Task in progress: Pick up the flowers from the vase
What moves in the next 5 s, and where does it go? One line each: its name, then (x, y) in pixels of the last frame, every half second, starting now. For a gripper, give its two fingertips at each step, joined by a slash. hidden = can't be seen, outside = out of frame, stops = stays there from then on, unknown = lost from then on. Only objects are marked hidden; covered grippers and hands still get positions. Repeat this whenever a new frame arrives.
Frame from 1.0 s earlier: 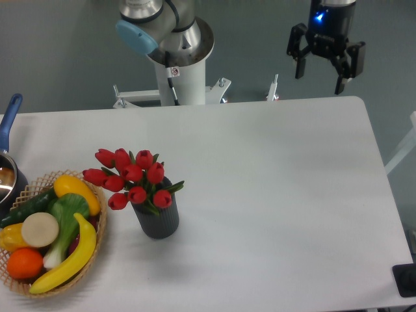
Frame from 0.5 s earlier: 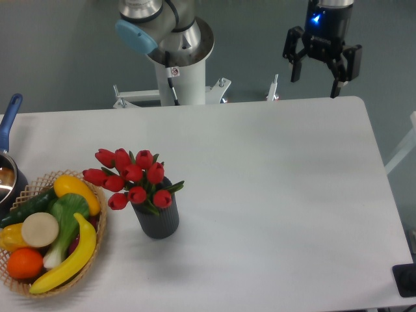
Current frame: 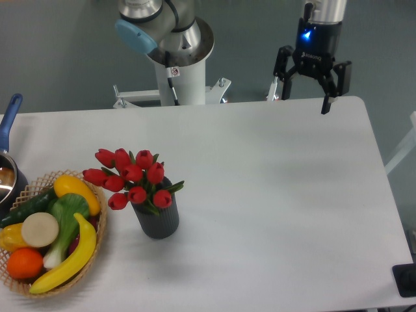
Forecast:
gripper: (321, 113)/(285, 100) (294, 129)/(257, 115) (242, 153)/(209, 132) (212, 159)/(181, 134) (188, 170)/(160, 143) (176, 183)/(151, 154) (174, 191)/(146, 163) (163, 198)/(137, 168) (162, 200)/(135, 170) (157, 205)/(133, 177) (147, 201)/(135, 187)

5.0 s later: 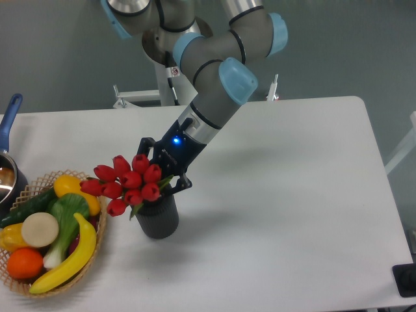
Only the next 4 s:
red tulip bouquet: (129, 187) (126, 184) (127, 177) (132, 165) (135, 156) (138, 143) (148, 126) (188, 118) (220, 112)
gripper: (147, 201)/(135, 187) (143, 197)/(132, 184) (144, 191)/(132, 178) (149, 181)/(135, 168) (151, 177)/(135, 163) (152, 166)/(135, 152) (149, 150)/(131, 135) (181, 139)/(160, 124) (239, 139)/(217, 126)

